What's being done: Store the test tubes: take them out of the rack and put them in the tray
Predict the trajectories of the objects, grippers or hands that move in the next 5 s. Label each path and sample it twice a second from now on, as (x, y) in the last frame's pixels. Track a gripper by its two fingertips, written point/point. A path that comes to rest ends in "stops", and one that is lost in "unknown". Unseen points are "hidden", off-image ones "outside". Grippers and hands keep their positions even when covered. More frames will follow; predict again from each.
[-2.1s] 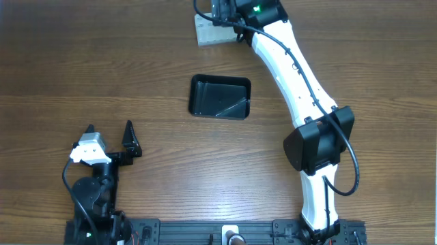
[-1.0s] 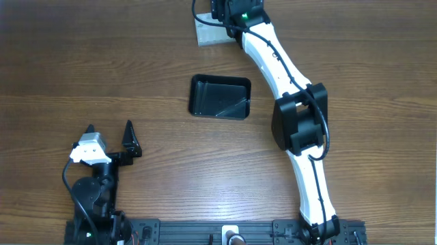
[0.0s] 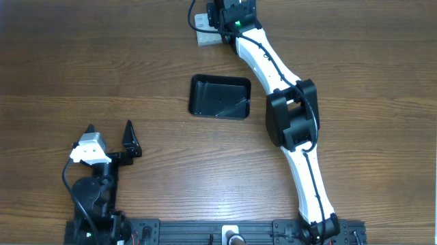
robot's right gripper: (218, 8)/(245, 5) (226, 8)/(236, 7) (227, 8)/(235, 7) outside outside (221, 2)/outside (220, 6)/(245, 2) (229, 7)/(241, 5) (233, 7)/(237, 6) (234, 6)/(236, 6) outside

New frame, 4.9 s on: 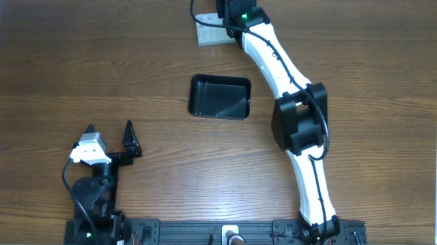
clear test tube: hidden hidden hidden hidden (227, 78) (223, 85) (220, 94) (218, 99) (212, 98) (209, 98) (208, 99)
robot's right gripper: outside outside (227, 46)/(230, 46) (229, 64)/(234, 64) (224, 74)/(229, 74) (221, 80)/(223, 80) (218, 90)/(220, 90) (218, 96)/(223, 96) (215, 91)/(224, 92) (217, 86)/(233, 87) (248, 68)/(287, 61)

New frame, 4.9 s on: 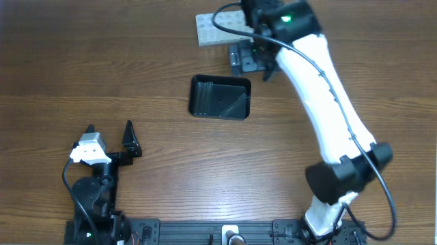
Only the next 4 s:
robot's right gripper: (239, 67)/(276, 61) (291, 85)/(336, 79) (305, 106)/(348, 103) (303, 87)/(343, 86) (310, 114)/(347, 116) (311, 125)/(348, 128) stops

